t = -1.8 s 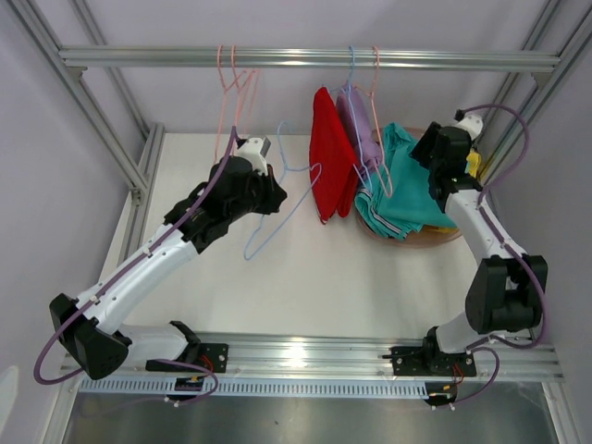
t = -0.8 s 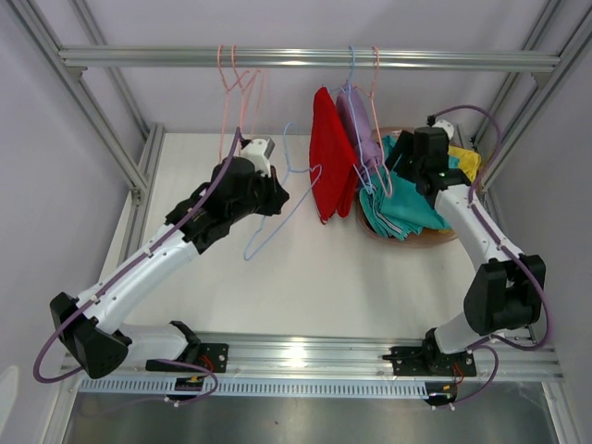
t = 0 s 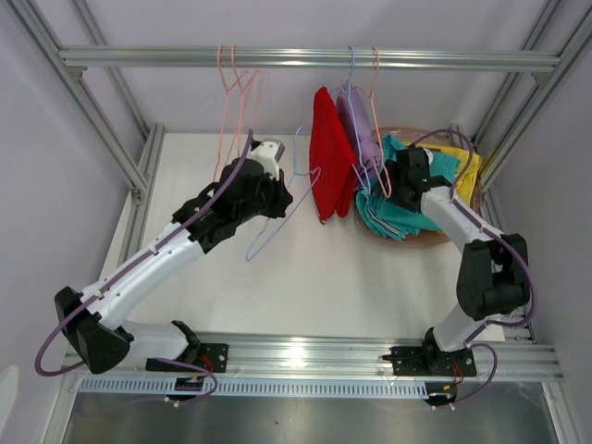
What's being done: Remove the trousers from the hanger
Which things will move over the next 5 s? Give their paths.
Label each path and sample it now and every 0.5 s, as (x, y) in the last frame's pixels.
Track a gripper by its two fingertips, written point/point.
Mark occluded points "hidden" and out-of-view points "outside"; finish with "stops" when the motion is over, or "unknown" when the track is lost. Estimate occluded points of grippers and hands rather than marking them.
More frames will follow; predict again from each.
light blue wire hanger: (287, 194) (278, 183) (278, 150) (257, 123) (252, 105) (255, 107) (254, 115) stops
robot's left gripper: (291, 198)/(291, 198) (282, 186)/(282, 186) (283, 154)/(283, 154) (269, 133)/(269, 133) (253, 101)/(253, 101) (256, 110)/(256, 110) (258, 123)/(258, 123) (236, 127)/(250, 126) (283, 127)/(296, 128) (341, 136)/(354, 135) (357, 117)/(369, 116)
robot's right gripper: (378, 193)/(400, 203) (408, 180)/(422, 188) (404, 190)/(412, 196) (409, 193)/(409, 193) (406, 193)/(406, 193) (401, 193)/(401, 193) (394, 191)/(400, 195) (388, 191)/(402, 198) (395, 183)/(410, 190) (396, 202)/(413, 209) (395, 205)/(413, 212)

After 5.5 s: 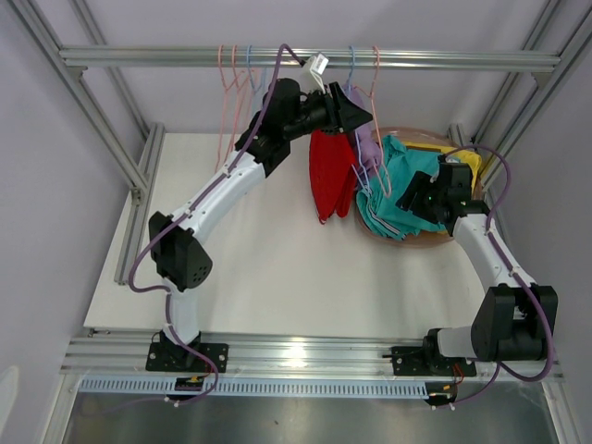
light blue wire hanger: (352, 122) (352, 122) (349, 121) (347, 120) (348, 118) (345, 117) stops
robot's left gripper: (362, 117)/(371, 116) (367, 119)/(368, 119) (362, 121)/(362, 121) (360, 117)/(360, 117) (362, 115)/(362, 115) (359, 112)/(359, 112) (355, 108)/(355, 108) (353, 105)/(353, 105) stops

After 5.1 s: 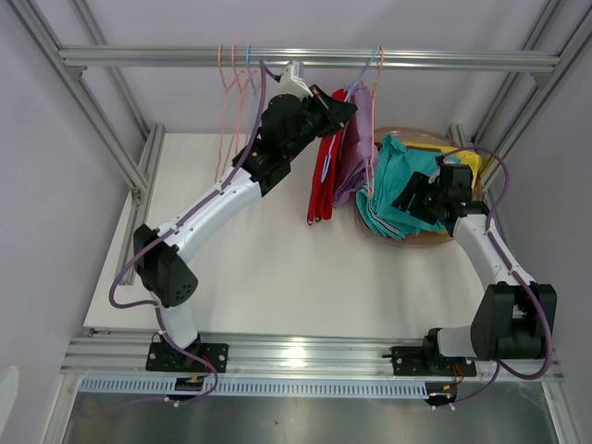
light blue wire hanger: (343, 116) (351, 120) (358, 123) (358, 123) (358, 123) (358, 123) (359, 122) (360, 119) (360, 115) (364, 119) (367, 123)
red trousers: (327, 158) (334, 161) (339, 164) (339, 164) (339, 164) (339, 163) (339, 162) (339, 159) (339, 157) (340, 161) (341, 166)
robot's left gripper: (352, 103)/(352, 103) (343, 99)/(351, 97) (310, 93)/(334, 96) (347, 135)/(367, 142) (365, 136)/(377, 140) (376, 144)/(378, 145) (376, 143)/(377, 143) (377, 132)/(379, 133) (369, 122)/(371, 122) (334, 68)/(334, 68) (328, 88)/(335, 91)

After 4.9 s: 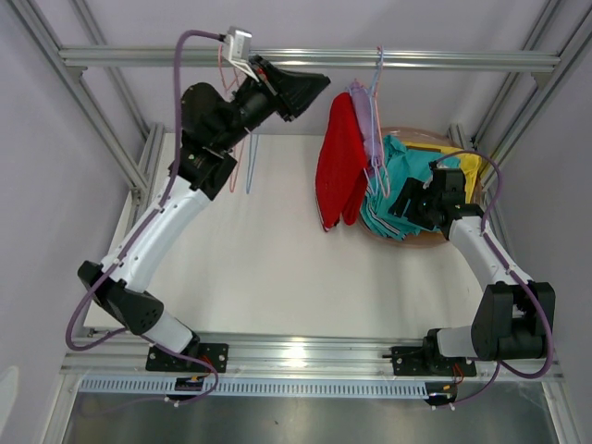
light blue wire hanger: (367, 123) (367, 123) (367, 123) (367, 123) (367, 123) (365, 122) (364, 121) (364, 111) (356, 111) (328, 138) (295, 156)
red trousers: (341, 166) (341, 166) (341, 166) (341, 166) (341, 166) (342, 164) (342, 163) (343, 155) (341, 147) (327, 168) (307, 183)
robot's left gripper: (324, 76)/(328, 78) (349, 138)/(357, 140) (370, 148)/(379, 142) (385, 134)/(393, 128) (397, 136)/(403, 131) (401, 148)/(401, 148) (397, 146)/(397, 146) (401, 129)/(401, 129) (385, 139)/(385, 139) (346, 159)/(346, 159) (312, 172)/(312, 172)
robot's right gripper: (390, 211)/(410, 218) (388, 211)/(407, 219) (387, 212)/(406, 220) (386, 213)/(405, 221) (386, 214)/(405, 221) (385, 214)/(404, 222) (385, 215)/(404, 222) (385, 215)/(403, 223) (384, 215)/(403, 223) (385, 213)/(405, 220) (386, 200)/(409, 205)

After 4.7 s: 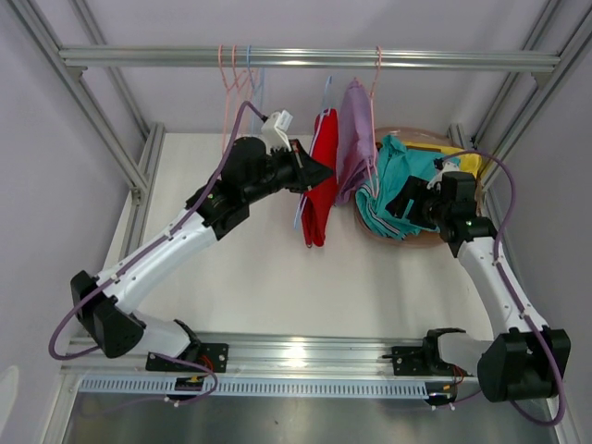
light blue wire hanger: (253, 115) (253, 115) (248, 115) (245, 115) (242, 115) (242, 115) (244, 115) (245, 115) (250, 115) (254, 115) (258, 115)
light blue wire hanger: (314, 151) (278, 161) (256, 173) (251, 174) (245, 171) (246, 171) (248, 171) (248, 171) (253, 171) (259, 170) (265, 169)
red trousers: (320, 179) (295, 187) (277, 202) (273, 203) (268, 203) (266, 204) (266, 206) (271, 206) (277, 203) (284, 200) (290, 197)
robot's left gripper: (332, 170)/(332, 170) (298, 173)/(298, 173) (276, 186)/(276, 186) (270, 189)/(270, 189) (263, 190)/(263, 190) (265, 190)/(265, 190) (267, 192)/(267, 192) (267, 192)/(267, 192) (268, 192)/(268, 192) (269, 190)/(269, 190) (266, 186)/(266, 186)
robot's right gripper: (388, 206)/(409, 213) (376, 200)/(400, 200) (323, 226)/(349, 210) (297, 232)/(321, 216) (268, 238)/(290, 222) (254, 233)/(276, 217) (254, 223)/(276, 208) (258, 214)/(277, 202) (255, 207)/(275, 196) (264, 200)/(265, 200) (287, 181)/(288, 181)

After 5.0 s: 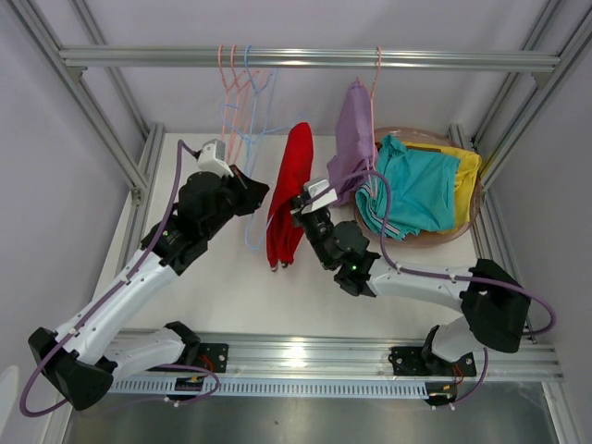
light blue wire hanger: (265, 169) (275, 166) (286, 164) (302, 161) (310, 168) (307, 173) (308, 175) (307, 173) stops
red trousers: (290, 197) (301, 189) (322, 146) (393, 145) (422, 170) (508, 218) (433, 221) (413, 207) (413, 191) stops
robot's left gripper: (266, 186)/(266, 186) (270, 187)/(270, 187) (278, 188)/(278, 188) (284, 192)/(284, 192) (289, 198)/(289, 198) (291, 200)/(291, 200) stops
robot's right gripper: (287, 181)/(288, 181) (298, 170)/(299, 170) (326, 109)/(328, 108) (442, 110)/(444, 110) (515, 135)/(516, 135) (571, 166)/(573, 166) (472, 161)/(472, 161) (446, 141)/(446, 141) (428, 132)/(458, 144) (427, 123)/(456, 139) (421, 134)/(446, 150)

